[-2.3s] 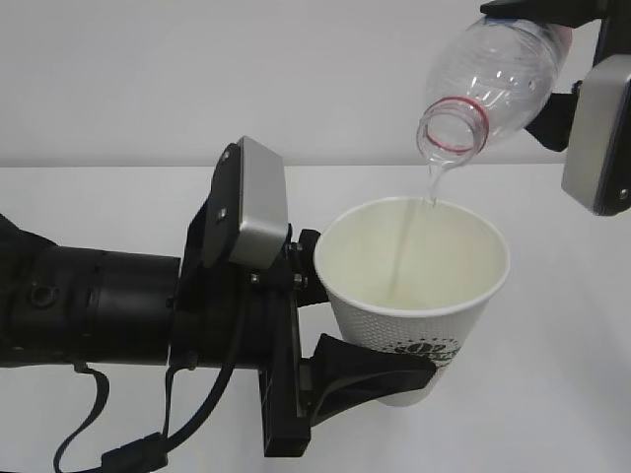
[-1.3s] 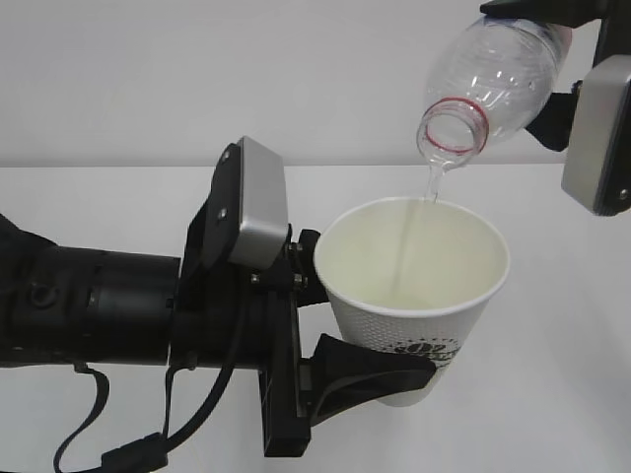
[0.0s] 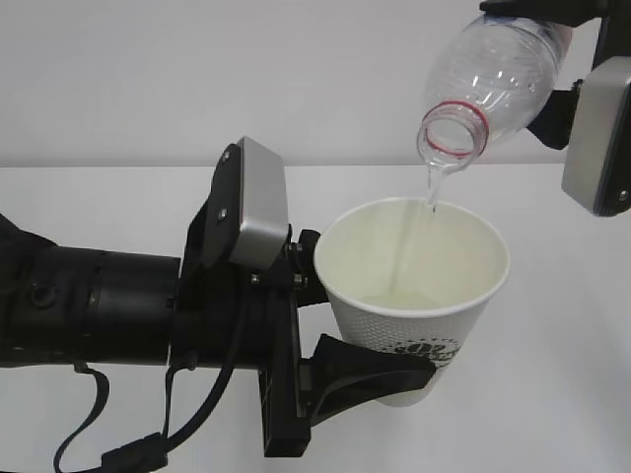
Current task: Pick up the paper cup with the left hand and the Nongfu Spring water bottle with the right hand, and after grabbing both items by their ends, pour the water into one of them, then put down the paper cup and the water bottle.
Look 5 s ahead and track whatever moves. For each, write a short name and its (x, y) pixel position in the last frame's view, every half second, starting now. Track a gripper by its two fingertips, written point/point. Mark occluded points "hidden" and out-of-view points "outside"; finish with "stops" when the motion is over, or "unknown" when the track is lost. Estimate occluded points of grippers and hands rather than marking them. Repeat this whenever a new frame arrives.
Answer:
clear water bottle with red label: (500, 85) (500, 77) (501, 71) (502, 62) (503, 52) stops
robot's right gripper: (484, 88)/(489, 18) (486, 81)/(492, 11) (487, 76)/(495, 5) (486, 65)/outside (488, 57)/outside stops

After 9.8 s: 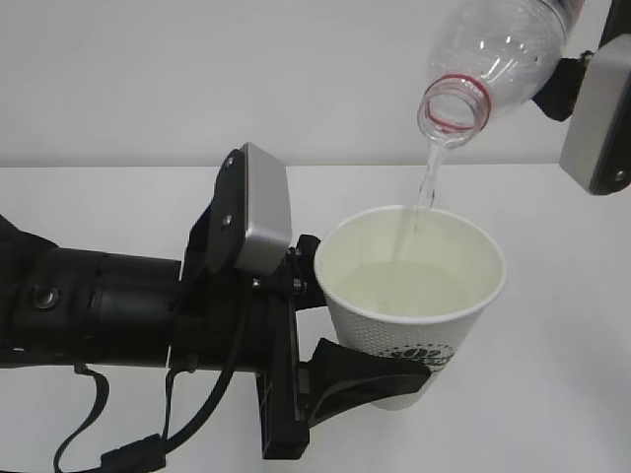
clear water bottle with red label: (504, 51) (508, 39) (513, 27) (517, 15) (520, 1) (527, 0) (532, 0) (538, 19) (548, 61) (568, 99) (595, 135)
robot's right gripper: (490, 52)/outside (490, 52)/outside (488, 53)/outside (485, 53)/outside (482, 53)/outside (479, 51)/outside (481, 53)/outside (481, 80)/(518, 23) (489, 119)/(529, 72) (508, 157)/(552, 120) (543, 181)/(592, 155)

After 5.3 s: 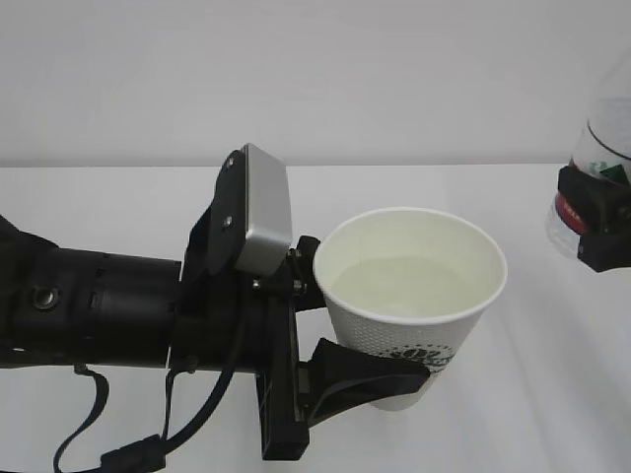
white paper cup: (407, 304) (407, 304) (407, 304) (407, 304) (407, 303) (407, 300) (406, 296) (405, 293) stops
clear water bottle with red label: (616, 148) (629, 156) (629, 160) (628, 160) (603, 155) (583, 148) (561, 144) (543, 145) (529, 149) (518, 153) (517, 153)
robot's left gripper: (398, 306)/(420, 375) (398, 306)/(420, 375) (398, 306)/(420, 375) (398, 306)/(420, 375) (398, 306)/(420, 374) (398, 304)/(420, 373) (397, 299)/(421, 365) stops
robot's right gripper: (566, 186)/(618, 165) (603, 181)/outside (600, 190)/outside (579, 196)/outside (557, 192)/(606, 181) (536, 175)/(582, 166) (515, 164)/(558, 156) (498, 164)/(539, 157) (486, 178)/(524, 172) (477, 186)/(529, 178) (483, 176)/(537, 168)

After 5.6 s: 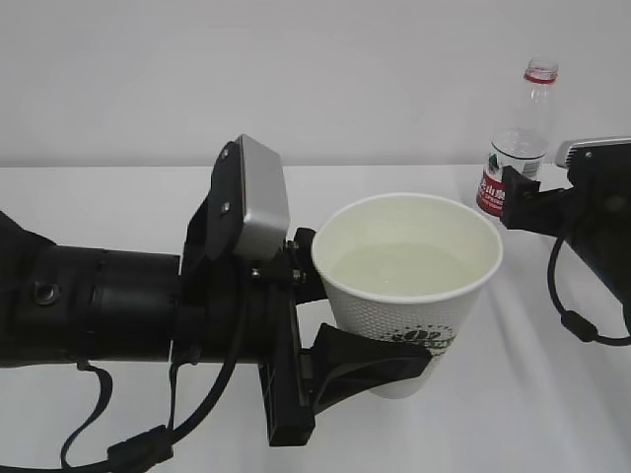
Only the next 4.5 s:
white paper cup: (404, 290) (404, 289) (404, 289) (402, 289) (400, 289) (342, 240) (283, 192) (240, 163) (207, 147) (175, 132)
robot's left gripper: (397, 294)/(421, 359) (398, 294)/(422, 359) (398, 294)/(422, 359) (398, 294)/(423, 359) (391, 292)/(416, 355) (341, 230)/(370, 275) (281, 191)/(310, 224) (242, 173)/(272, 201) (205, 155)/(237, 178) (176, 141)/(210, 160)
robot's right gripper: (507, 182)/(567, 174) (544, 185)/(608, 176) (573, 204)/outside stops

